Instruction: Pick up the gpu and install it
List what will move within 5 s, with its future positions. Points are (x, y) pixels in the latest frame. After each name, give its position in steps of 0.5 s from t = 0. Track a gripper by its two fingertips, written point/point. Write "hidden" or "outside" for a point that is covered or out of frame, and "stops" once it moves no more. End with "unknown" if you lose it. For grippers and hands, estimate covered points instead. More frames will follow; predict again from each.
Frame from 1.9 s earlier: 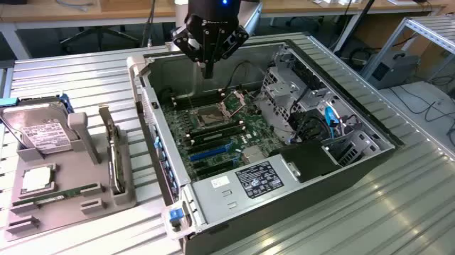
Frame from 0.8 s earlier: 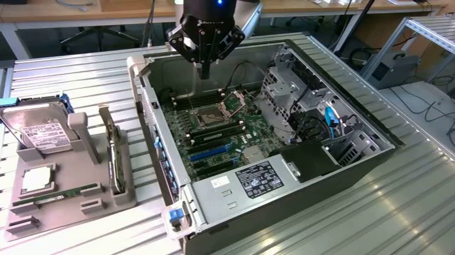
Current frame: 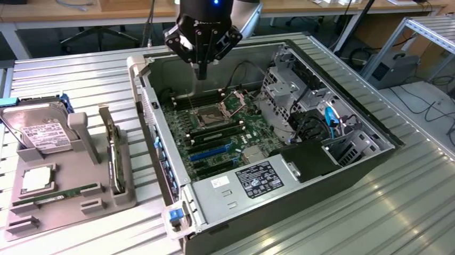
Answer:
gripper: (201, 76)/(201, 76) (199, 76)/(199, 76) (197, 76)/(197, 76) (196, 77)/(195, 77) (195, 77)/(195, 77) (194, 77)/(194, 77) (193, 77)/(193, 77) (193, 77)/(192, 77) (191, 77)/(191, 77) stops

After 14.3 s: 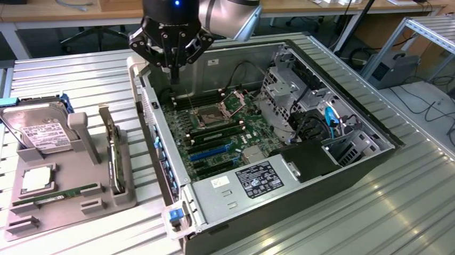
gripper: (174, 80)/(174, 80) (173, 80)/(173, 80) (172, 81)/(171, 81) (170, 81)/(170, 81) (169, 81)/(169, 81) (168, 81)/(168, 81) (167, 81)/(166, 81) (165, 82)/(165, 82) stops

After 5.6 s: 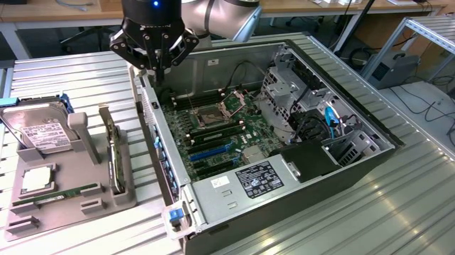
gripper: (160, 82)/(160, 83) (158, 83)/(158, 83) (157, 83)/(156, 83) (155, 83)/(155, 83) (154, 84)/(154, 84) (152, 84)/(152, 84) (151, 84)/(151, 84) (150, 84)/(149, 84) stops

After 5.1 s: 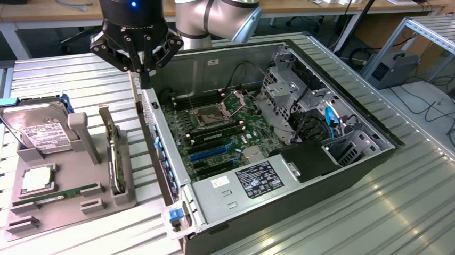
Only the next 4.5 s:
gripper: (146, 85)/(146, 85) (145, 85)/(145, 85) (144, 85)/(144, 85) (144, 85)/(143, 85) (143, 85)/(142, 85) (142, 86)/(142, 86) (141, 86)/(141, 86) (140, 86)/(139, 86) (138, 86)/(137, 86) (136, 87)/(135, 87)

